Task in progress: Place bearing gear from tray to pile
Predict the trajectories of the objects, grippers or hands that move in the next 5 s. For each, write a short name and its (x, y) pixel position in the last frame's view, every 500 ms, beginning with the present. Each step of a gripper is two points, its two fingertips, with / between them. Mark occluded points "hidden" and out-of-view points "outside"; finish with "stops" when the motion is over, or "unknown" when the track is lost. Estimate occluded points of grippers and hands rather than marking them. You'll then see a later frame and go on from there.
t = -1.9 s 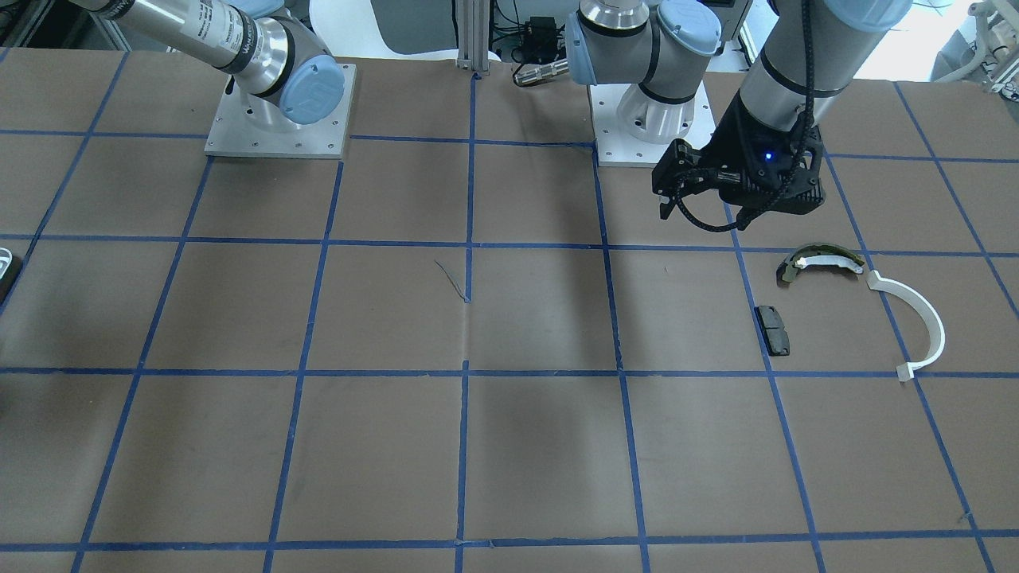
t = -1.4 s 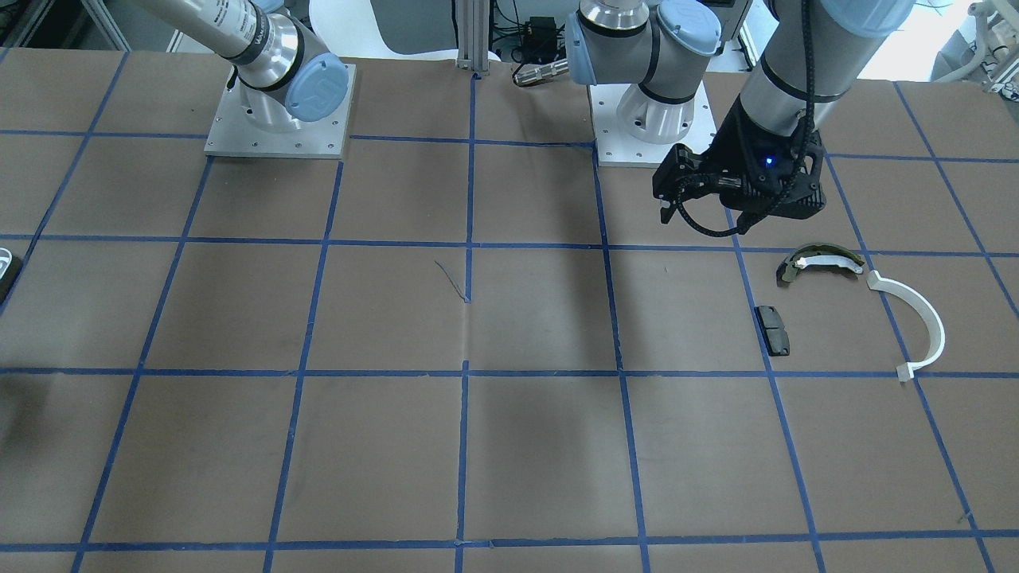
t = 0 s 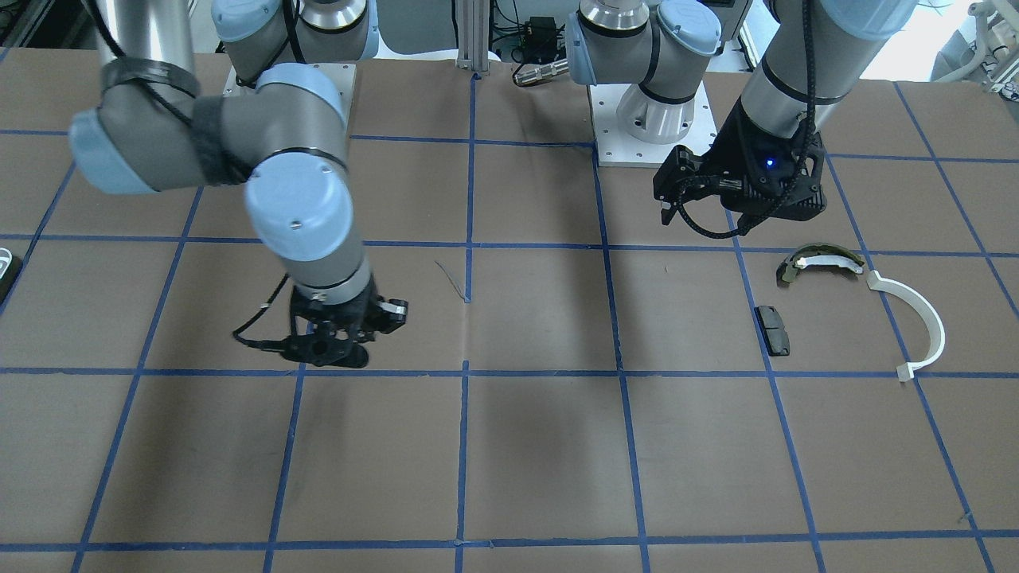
robot's left gripper: (735, 231)/(666, 221) (735, 232)/(665, 222) (734, 236)/(665, 227) (724, 250)/(657, 242) (668, 286)/(605, 277) (584, 314)/(527, 300) (550, 338)/(498, 324) (538, 344)/(493, 331) (529, 340)/(501, 332) (524, 341)/(511, 337) (606, 362)/(591, 361)
robot's right gripper: (365, 333)/(349, 331) (479, 324)/(464, 324) (508, 317)/(492, 318) (495, 347)/(436, 353) (299, 383)/(231, 400) (86, 358)/(8, 387) outside outside outside outside outside

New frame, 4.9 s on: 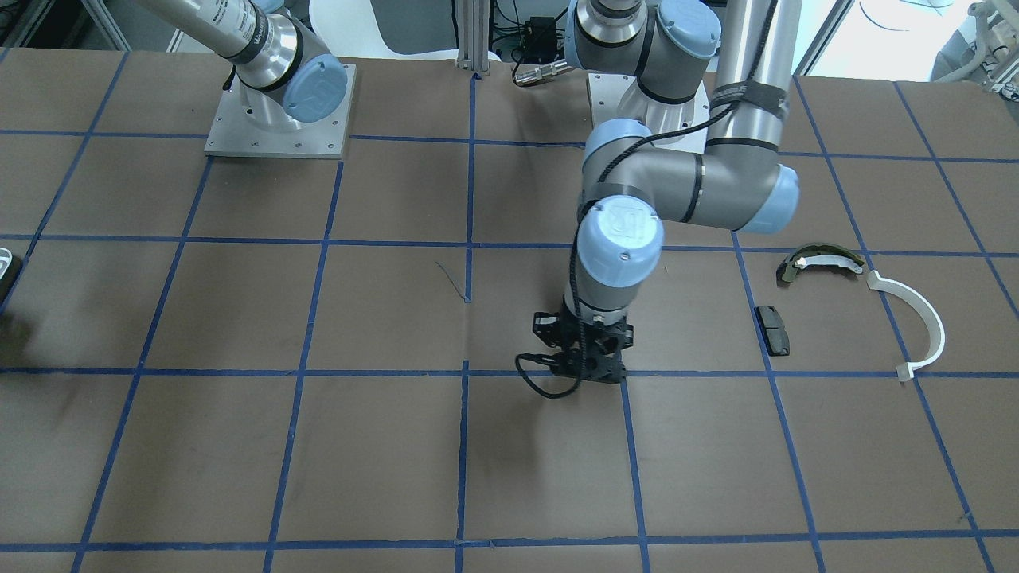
robot's left gripper: (583, 356)/(568, 354) (753, 374)/(739, 375) (827, 334)/(815, 336) (831, 320)/(820, 322) (852, 317)/(814, 321) (863, 316)/(815, 321) (858, 326)/(805, 326) (819, 336)/(763, 334) (760, 337)/(703, 332) (652, 330)/(594, 325) (557, 317)/(501, 311)
robot's right gripper: outside outside outside outside (178, 345)/(161, 354) (351, 329)/(335, 334) (476, 308)/(461, 311) (503, 308)/(480, 311) (474, 314)/(411, 317) (348, 269)/(270, 270) (256, 224)/(170, 224)

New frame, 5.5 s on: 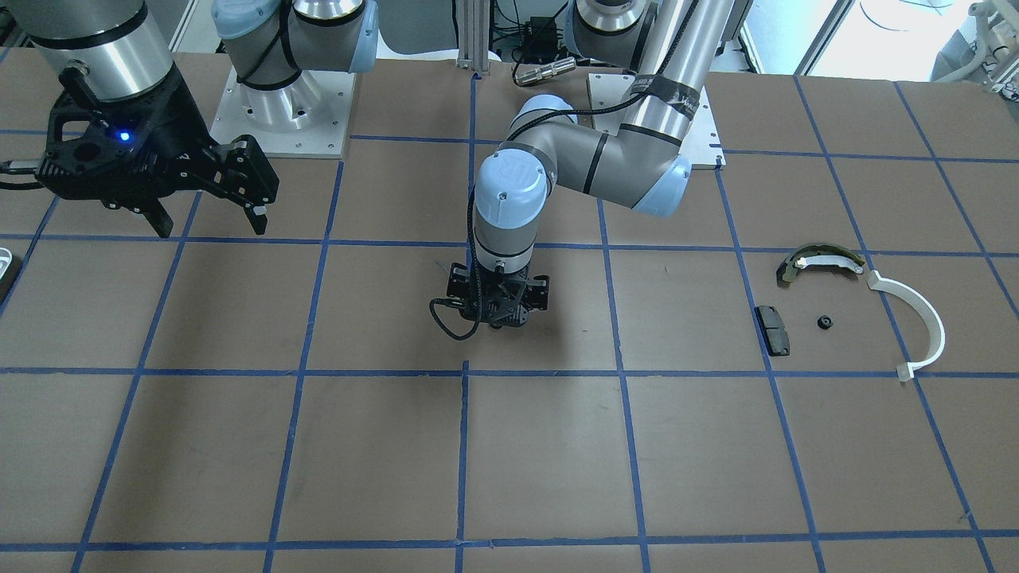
robot's left gripper: (522, 315)/(469, 307) (514, 322)/(469, 315) (505, 323)/(481, 319) (516, 329)/(502, 328) (633, 357)/(618, 357) (785, 347)/(771, 349) (846, 326)/(833, 327) (855, 318)/(843, 319) (853, 315)/(840, 316) (874, 309)/(836, 312) (882, 316)/(826, 315)

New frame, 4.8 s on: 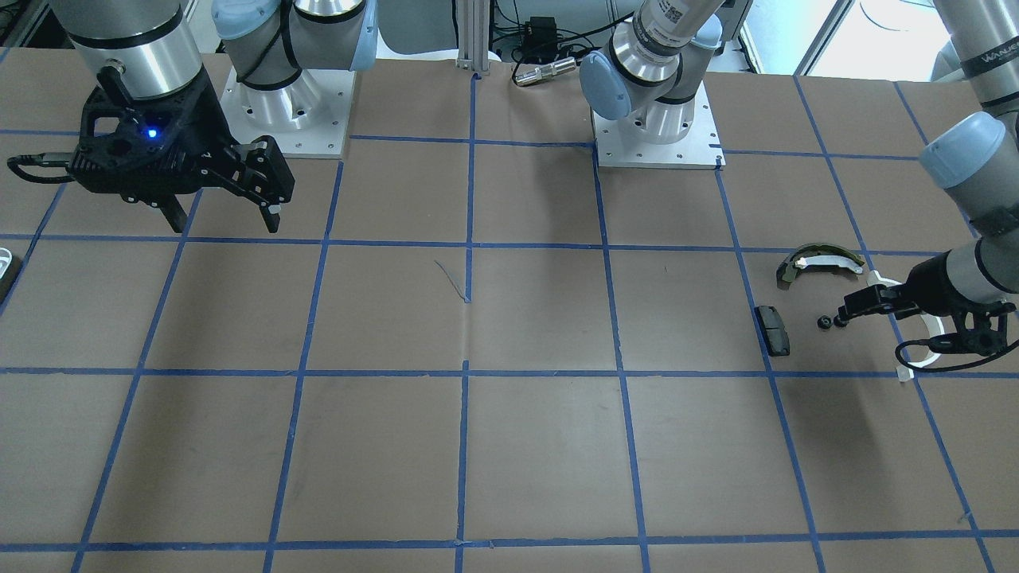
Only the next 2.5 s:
robot's left gripper: (890, 314)/(840, 315) (843, 306)/(781, 302) (741, 280)/(673, 265) (712, 214)/(643, 197) (706, 183)/(636, 170) (709, 183)/(639, 174)

